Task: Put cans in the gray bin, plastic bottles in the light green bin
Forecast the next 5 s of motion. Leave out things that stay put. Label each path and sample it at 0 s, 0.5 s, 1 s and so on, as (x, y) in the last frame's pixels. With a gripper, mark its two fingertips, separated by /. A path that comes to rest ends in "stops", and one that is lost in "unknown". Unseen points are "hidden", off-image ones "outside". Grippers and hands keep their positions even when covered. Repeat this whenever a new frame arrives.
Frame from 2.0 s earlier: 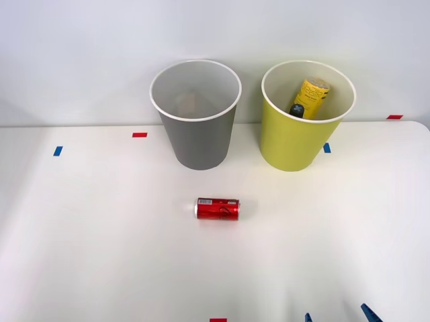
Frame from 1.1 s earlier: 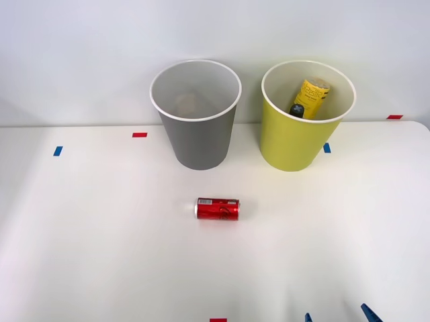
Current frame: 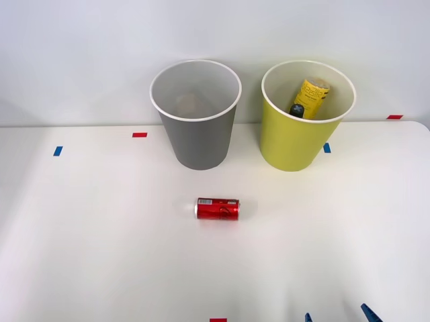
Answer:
robot's right gripper: (310, 317)/(362, 309) (310, 317)/(362, 309) (310, 317)/(362, 309) (310, 317)/(362, 309) (310, 317)/(362, 309) (310, 317)/(362, 309) (311, 314)/(362, 306) (296, 279)/(345, 272) (276, 251)/(322, 245) (251, 235)/(293, 222) (232, 237)/(273, 216)

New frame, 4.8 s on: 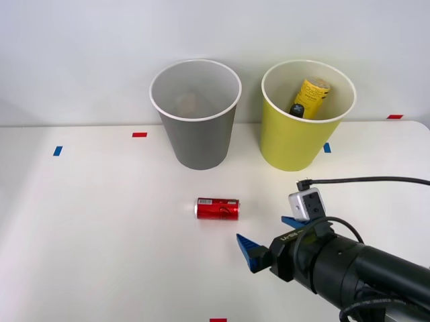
red soda can: (218, 209) (218, 209) (218, 209) (218, 209) (218, 209) (218, 209) (218, 209) (218, 209) (218, 209) (217, 209) (210, 201)
robot's right gripper: (240, 236)/(281, 220) (236, 243)/(270, 208) (243, 250)/(260, 203) (249, 245)/(251, 197) (236, 248)/(236, 200) (214, 238)/(215, 193) (206, 230)/(208, 189) (208, 227)/(210, 187) (212, 228)/(214, 189) (210, 220)/(211, 195) (205, 205)/(205, 204)

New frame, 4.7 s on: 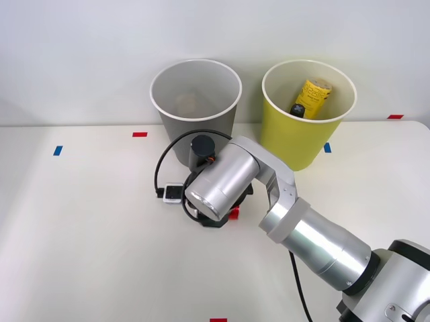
red soda can: (217, 209) (205, 195) (193, 181) (183, 163) (182, 126) (181, 89) (181, 60) (181, 52) (186, 88) hidden hidden
robot's right gripper: (208, 212)/(209, 201) (202, 201)/(202, 200) (187, 186)/(187, 185) (172, 159)/(173, 158) (165, 126)/(166, 125) (167, 72)/(168, 72) (169, 41)/(170, 41) (172, 37)/(173, 37) (163, 38)/(186, 28) (165, 34)/(208, 17) (194, 44)/(237, 25)

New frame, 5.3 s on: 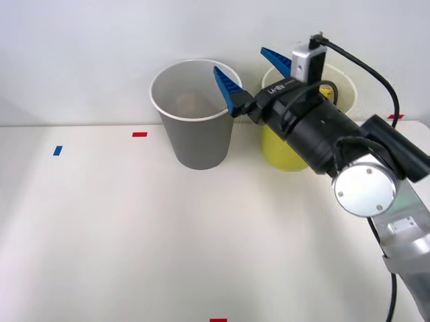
robot's right gripper: (217, 68)/(260, 50) (256, 125)/(302, 108) (298, 176)/(348, 166) (320, 203)/(374, 199) (330, 225)/(387, 222) (336, 250)/(396, 249) (340, 252)/(401, 252) (339, 258)/(396, 258) (334, 279)/(386, 279) (322, 310)/(372, 306) outside

